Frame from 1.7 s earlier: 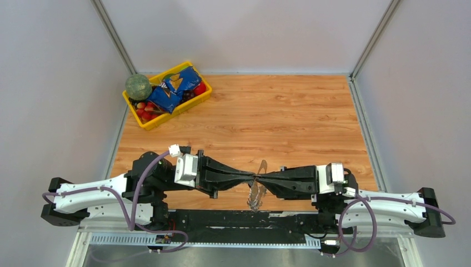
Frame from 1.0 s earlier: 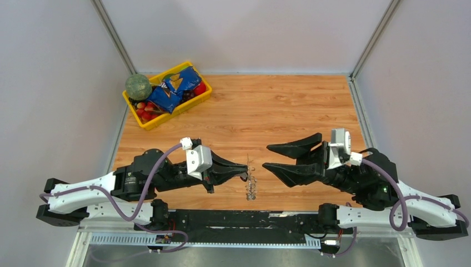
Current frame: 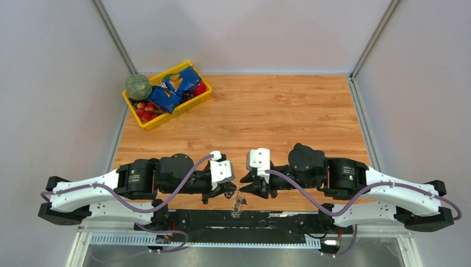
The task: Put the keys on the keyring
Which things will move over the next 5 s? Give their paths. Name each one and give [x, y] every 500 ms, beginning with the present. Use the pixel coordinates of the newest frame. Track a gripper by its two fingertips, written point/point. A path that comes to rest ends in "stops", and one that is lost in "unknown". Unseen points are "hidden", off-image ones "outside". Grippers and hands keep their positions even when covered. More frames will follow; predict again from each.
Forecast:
metal keyring plate with rings and keys: [238, 200] [238, 200] [237, 200] [236, 200] [243, 198] [244, 197] [245, 198] [246, 192] [247, 187] [247, 184] [250, 179]
robot's left gripper: [236, 188]/[236, 188] [235, 188]/[235, 188] [234, 188]/[234, 188] [234, 188]/[234, 188] [225, 173]/[227, 187] [236, 176]/[238, 191] [240, 186]/[240, 186] [239, 182]/[239, 182] [239, 176]/[239, 176] [243, 171]/[243, 171] [248, 169]/[248, 169]
robot's right gripper: [240, 189]/[240, 182] [237, 189]/[237, 184] [235, 189]/[236, 186] [235, 188]/[235, 188] [241, 187]/[241, 187] [242, 186]/[242, 186] [244, 186]/[244, 186] [246, 179]/[246, 179] [247, 173]/[247, 173] [249, 167]/[249, 167] [250, 163]/[250, 163]

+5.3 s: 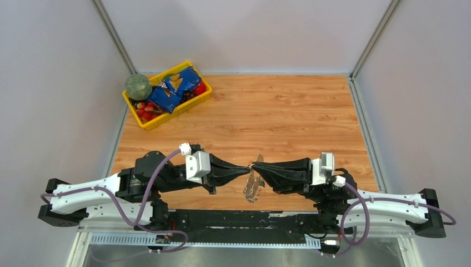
metal keyring plate with rings and keys: [255, 180] [257, 177] [258, 176] [267, 178] [276, 184] [268, 188] [262, 190] [265, 192] [263, 192] stops
robot's left gripper: [250, 171]/[250, 171] [253, 168]/[253, 168] [252, 165]/[252, 165] [244, 165]/[245, 179] [239, 163]/[239, 184] [248, 164]/[247, 186] [257, 169]/[256, 185] [261, 172]/[260, 187] [261, 174]/[260, 185] [261, 177]/[261, 182] [262, 177]/[262, 177]
robot's right gripper: [254, 163]/[254, 163] [256, 159]/[256, 159] [249, 156]/[249, 156] [264, 157]/[264, 157] [281, 168]/[281, 168] [273, 175]/[273, 175] [271, 177]/[271, 177] [269, 177]/[269, 177] stops

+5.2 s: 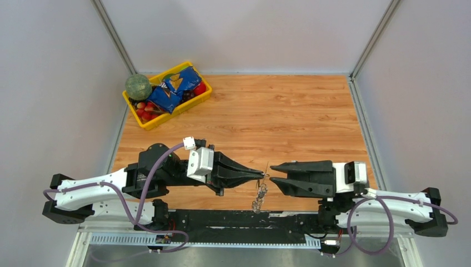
metal keyring plate with rings and keys: [261, 191] [251, 187] [238, 194] [233, 198] [234, 198] [233, 201] [233, 202] [232, 199] [234, 199] [235, 191] [239, 190]
robot's left gripper: [262, 175]/[262, 175] [251, 172]/[251, 172] [236, 183]/[236, 183] [233, 192]/[233, 192] [233, 192]/[233, 192] [233, 192]/[233, 192] [231, 192]/[231, 192] [230, 191]/[230, 191] [221, 175]/[222, 190] [230, 178]/[232, 193] [237, 184]/[237, 184]
robot's right gripper: [272, 176]/[273, 166] [264, 154]/[267, 144] [250, 177]/[251, 169] [241, 190]/[241, 184] [239, 192]/[238, 186] [235, 193]/[235, 187] [233, 192]/[233, 188] [232, 190]/[232, 190] [235, 187]/[235, 187] [238, 180]/[238, 180] [242, 179]/[242, 179]

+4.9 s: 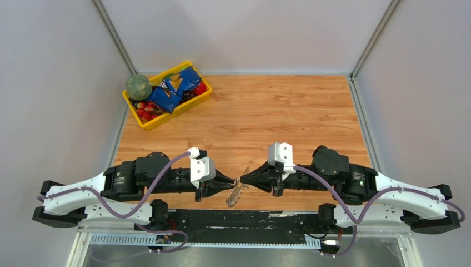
metal keyring plate with rings and keys: [237, 189] [244, 191] [243, 184] [249, 176] [245, 172] [240, 165] [237, 161] [238, 157] [236, 155] [232, 152] [230, 156]
robot's left gripper: [235, 182]/[235, 186] [238, 183]/[238, 183] [238, 179]/[238, 179] [233, 176]/[233, 176] [229, 168]/[231, 179] [219, 154]/[228, 176] [219, 155]/[229, 182] [227, 154]/[238, 179] [226, 149]/[240, 173] [220, 147]/[235, 170] [222, 153]/[230, 165]
robot's right gripper: [240, 179]/[240, 179] [243, 177]/[243, 177] [245, 173]/[245, 173] [252, 166]/[252, 166] [247, 165]/[247, 165] [242, 152]/[242, 152] [238, 145]/[238, 145] [238, 142]/[238, 142] [234, 143]/[234, 143] [232, 142]/[232, 142] [225, 148]/[225, 148]

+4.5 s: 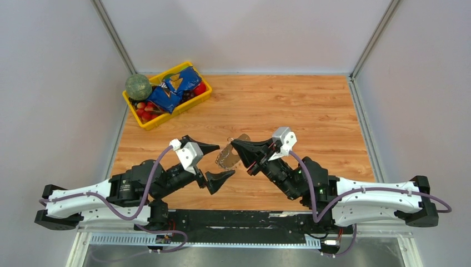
metal keyring plate with rings and keys: [232, 152] [230, 156] [229, 160] [224, 170] [223, 187] [219, 197] [216, 195] [224, 180] [240, 163] [253, 151] [250, 161]
robot's left gripper: [221, 147]/[235, 170] [222, 152]/[230, 165] [226, 161]/[227, 163] [225, 168]/[226, 169] [221, 185]/[221, 187] [216, 198]/[216, 200] [209, 192]/[209, 199] [202, 160]/[207, 186] [192, 147]/[204, 170] stops
robot's right gripper: [233, 142]/[233, 142] [225, 148]/[225, 148] [226, 149]/[226, 149] [233, 155]/[239, 147] [251, 186]/[256, 164] [232, 205]/[232, 196] [228, 197]/[228, 197] [234, 176]/[234, 176] [241, 162]/[241, 162] [250, 146]/[250, 146] [249, 155]/[249, 155]

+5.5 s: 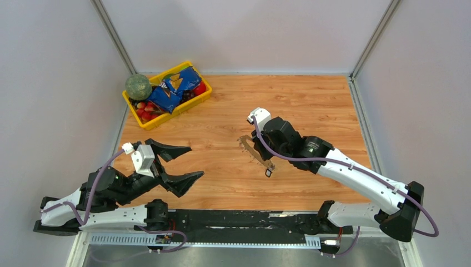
metal keyring plate with rings and keys: [255, 152] [249, 153] [231, 150] [235, 150] [240, 150] [241, 153] stops
robot's left gripper: [192, 148]/[204, 171] [193, 149]/[205, 171] [193, 149]/[205, 171] [193, 149]/[206, 171] [194, 150]/[206, 172] [194, 150]/[206, 172] [197, 150]/[211, 171] [214, 152]/[231, 171] [223, 140]/[242, 153] [206, 124]/[226, 129] [194, 123]/[214, 127]
robot's right gripper: [255, 147]/[255, 147] [249, 147]/[249, 147] [231, 144]/[231, 144] [226, 149]/[226, 149] [243, 142]/[243, 142] [252, 143]/[258, 143] [252, 130]/[266, 131] [262, 128]/[282, 127] [269, 129]/[291, 128] [270, 125]/[292, 124] [266, 124]/[289, 123]

